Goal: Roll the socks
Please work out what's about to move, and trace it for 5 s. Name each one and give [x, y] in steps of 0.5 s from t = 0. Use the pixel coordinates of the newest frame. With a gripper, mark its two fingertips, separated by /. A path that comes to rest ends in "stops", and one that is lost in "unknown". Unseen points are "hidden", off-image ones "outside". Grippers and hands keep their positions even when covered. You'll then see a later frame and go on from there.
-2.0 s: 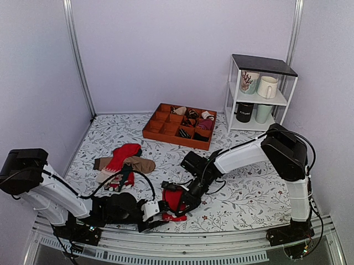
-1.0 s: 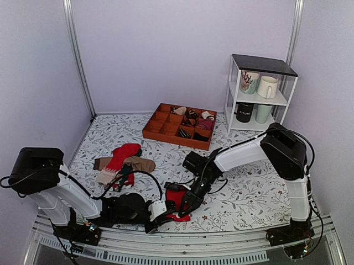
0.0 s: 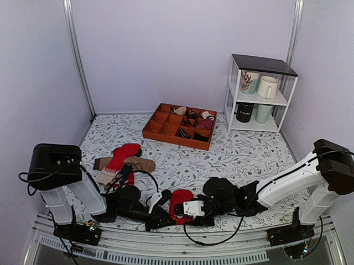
red snowflake socks: [181, 206] [181, 207] [181, 206] [180, 204] [187, 203] stops
robot's left gripper: [173, 222]/[174, 223] [173, 222]/[174, 224] [173, 214]/[176, 222] [161, 184]/[167, 208] [171, 198]/[174, 223] [163, 176]/[174, 200] [160, 166]/[173, 190] [176, 203]/[178, 220] [181, 208]/[182, 218] [182, 210]/[182, 213] [182, 208]/[183, 210]
robot's right gripper: [183, 224]/[182, 210] [182, 224]/[182, 216] [181, 221]/[181, 217] [183, 214]/[183, 212] [189, 213]/[189, 212] [189, 213]/[190, 212] [189, 213]/[189, 213] [189, 213]/[189, 212] [189, 213]/[189, 212] [189, 213]/[189, 212] [192, 202]/[193, 198]

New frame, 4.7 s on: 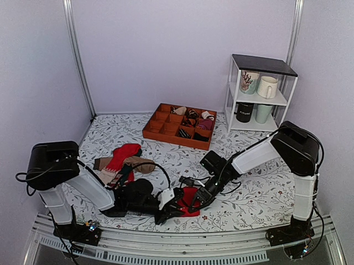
red snowflake socks: [188, 202] [188, 201] [187, 201] [187, 201] [183, 201] [179, 202] [180, 204] [182, 204] [187, 202] stops
robot's left gripper: [182, 209]/[183, 212] [179, 208]/[180, 210] [179, 208]/[180, 210] [179, 208]/[180, 210] [172, 202]/[178, 213] [165, 188]/[171, 210] [174, 202]/[175, 217] [176, 208]/[176, 210] [180, 206]/[180, 207] stops
robot's right gripper: [189, 211]/[190, 211] [190, 213]/[189, 202] [188, 219]/[188, 206] [189, 215]/[189, 204] [185, 209]/[185, 207] [182, 210]/[182, 209] [183, 212]/[184, 211] [184, 213]/[185, 212] [193, 204]/[196, 196] [194, 220]/[196, 204] [190, 214]/[191, 204]

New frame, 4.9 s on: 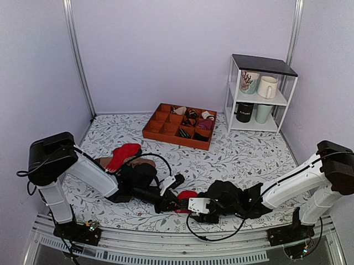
robot's left gripper: [181, 206]/[181, 207] [174, 202]/[178, 213] [168, 189]/[172, 209] [174, 199]/[175, 214] [178, 203]/[178, 207] [183, 201]/[183, 202] [184, 201]/[184, 201] [184, 200]/[184, 201] [180, 198]/[183, 206] [167, 197]/[171, 213] [174, 198]/[176, 213]
robot's right gripper: [190, 216]/[192, 202] [187, 213]/[188, 208] [187, 210]/[188, 208] [186, 211]/[186, 208] [185, 211]/[186, 209] [186, 210]/[189, 205] [194, 216]/[196, 202] [191, 211]/[194, 198] [188, 207]/[190, 202] [187, 208]/[189, 205] [185, 211]/[186, 208]

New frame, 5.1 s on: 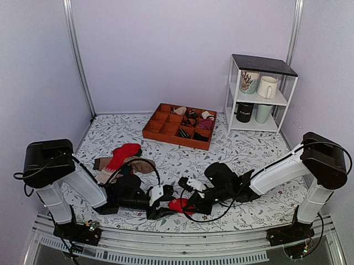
red snowflake socks: [181, 206] [183, 206] [186, 206] [188, 207] [188, 207] [185, 208] [181, 209] stops
robot's left gripper: [175, 200]/[176, 212] [178, 204]/[178, 204] [180, 204]/[180, 204] [182, 205]/[183, 205] [184, 205]/[184, 206] [178, 201]/[181, 208] [161, 185]/[168, 204] [159, 184]/[165, 205] [170, 200]/[168, 219] [177, 203]/[176, 218] [181, 205]/[181, 211]
robot's right gripper: [185, 211]/[186, 208] [185, 211]/[186, 208] [186, 211]/[192, 201] [193, 210]/[196, 196] [191, 216]/[193, 203] [189, 213]/[190, 208] [184, 213]/[185, 211] stops

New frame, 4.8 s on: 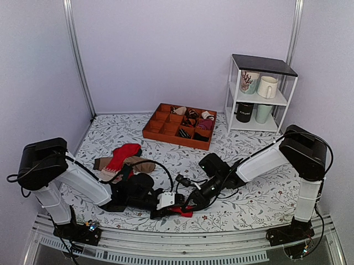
red snowflake socks: [180, 209] [185, 208] [188, 206] [188, 206] [188, 206] [189, 206] [189, 206] [188, 206] [186, 206] [186, 176] [176, 134]
robot's left gripper: [179, 203]/[179, 212] [183, 206]/[183, 211] [185, 205]/[185, 210] [185, 205]/[186, 209] [185, 205]/[186, 209] [186, 205]/[187, 209] [187, 205]/[187, 208] [186, 205]/[187, 208] [177, 193]/[182, 216] [150, 176]/[162, 198] [141, 163]/[157, 182]
robot's right gripper: [184, 213]/[185, 211] [186, 211]/[189, 209] [189, 209]/[198, 203] [186, 208]/[195, 204] [188, 204]/[199, 198] [192, 202]/[203, 195] [188, 207]/[197, 200] [189, 211]/[193, 208] [190, 209]/[192, 208] [185, 173]/[188, 172] [175, 123]/[179, 122]

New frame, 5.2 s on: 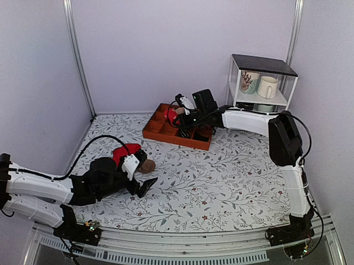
red snowflake socks: [172, 116] [167, 118] [167, 122] [171, 125] [178, 129] [179, 128] [179, 129] [180, 135] [178, 138] [182, 142] [185, 145]
orange divided tray: [180, 126] [180, 126] [180, 126] [181, 127] [185, 130] [187, 133] [186, 134] [186, 134] [187, 134] [188, 138] [189, 140]
robot's left gripper: [140, 161]/[156, 179] [142, 159]/[159, 177] [143, 155]/[159, 174] [142, 154]/[158, 173] [141, 155]/[157, 174] [134, 152]/[152, 169] [121, 150]/[140, 163] [123, 152]/[142, 167] [120, 151]/[139, 165] [121, 152]/[139, 167] [122, 154]/[141, 169]
robot's right gripper: [173, 122]/[176, 121] [169, 127]/[172, 126] [170, 129]/[173, 128] [172, 132]/[175, 131] [181, 139]/[184, 138] [184, 140]/[187, 139] [180, 132]/[183, 131] [183, 141]/[185, 139] [183, 145]/[186, 143] [190, 150]/[193, 148] [192, 152]/[194, 150]

